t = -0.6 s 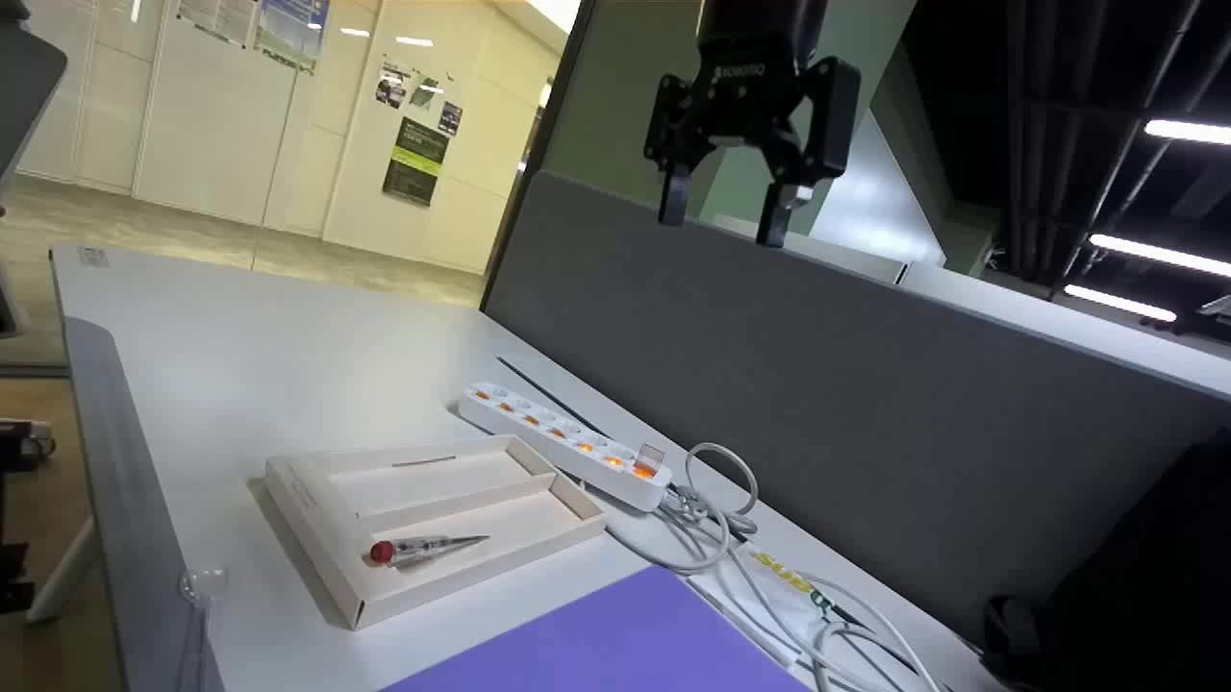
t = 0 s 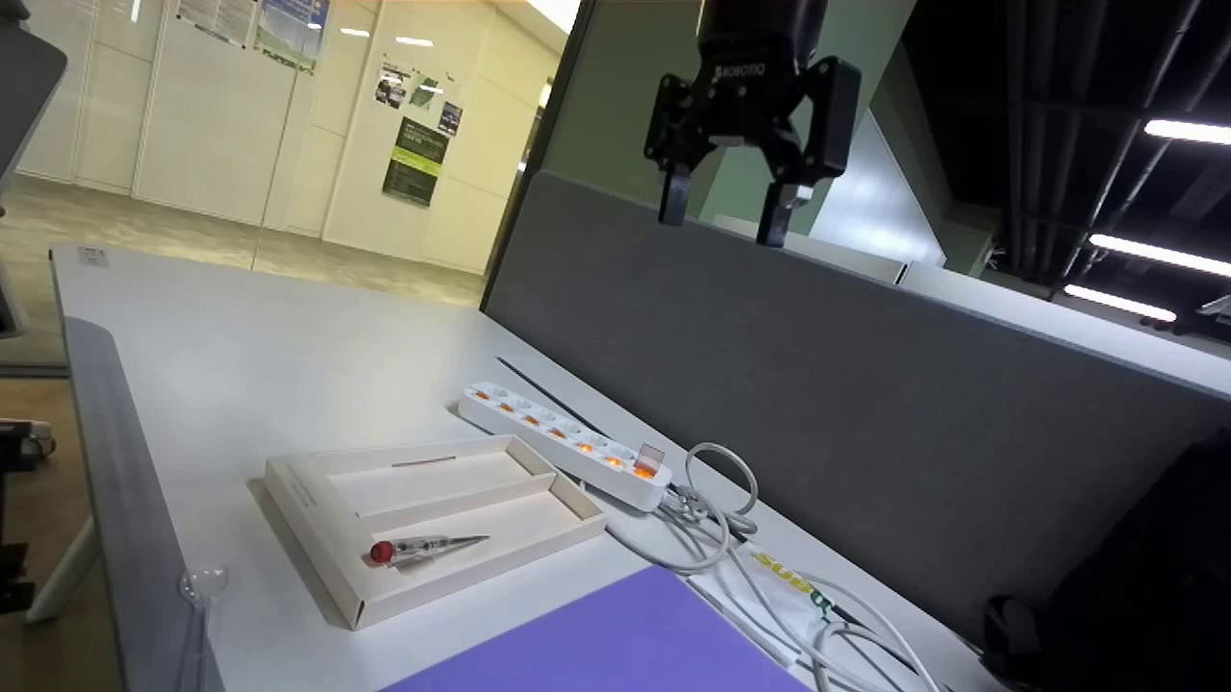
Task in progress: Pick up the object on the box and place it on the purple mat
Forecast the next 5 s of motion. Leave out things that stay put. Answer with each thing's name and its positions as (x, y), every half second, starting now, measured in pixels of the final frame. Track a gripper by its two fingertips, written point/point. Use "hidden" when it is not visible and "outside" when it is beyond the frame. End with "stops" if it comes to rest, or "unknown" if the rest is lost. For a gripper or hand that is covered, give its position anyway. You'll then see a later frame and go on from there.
red-capped tester screwdriver: (425, 550) (425, 550) (425, 550) (425, 550) (425, 550) (425, 550) (425, 550) (425, 550) (425, 550) (436, 535) (457, 506)
gripper: (769, 243)/(676, 224) (743, 257)/(654, 234) (581, 352)/(511, 308) (504, 430)/(431, 381) (472, 477)/(394, 425) (455, 516)/(377, 458) (441, 556)/(362, 494) (432, 586)/(354, 519) (417, 600)/(349, 536) (399, 569)/(371, 539) (400, 539)/(388, 526)

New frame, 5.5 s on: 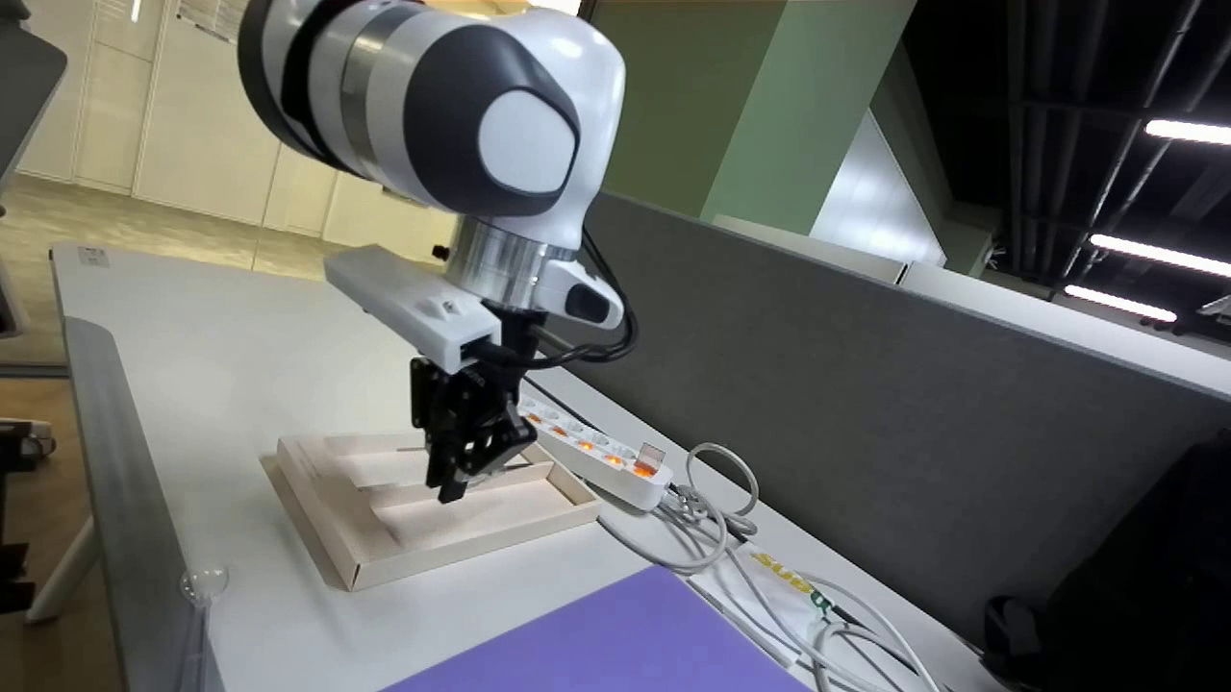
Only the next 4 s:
red-capped tester screwdriver: (481, 473) (680, 453) (789, 498) (764, 553) (739, 608) (715, 660) (712, 669) (710, 677) (708, 682)
gripper: (451, 493)/(439, 482) (661, 469)/(645, 457) (753, 521)/(736, 506) (685, 600)/(673, 582) (661, 643)/(652, 623) (654, 675)/(647, 655) outside/(632, 677) outside/(627, 654) (668, 662)/(636, 582)

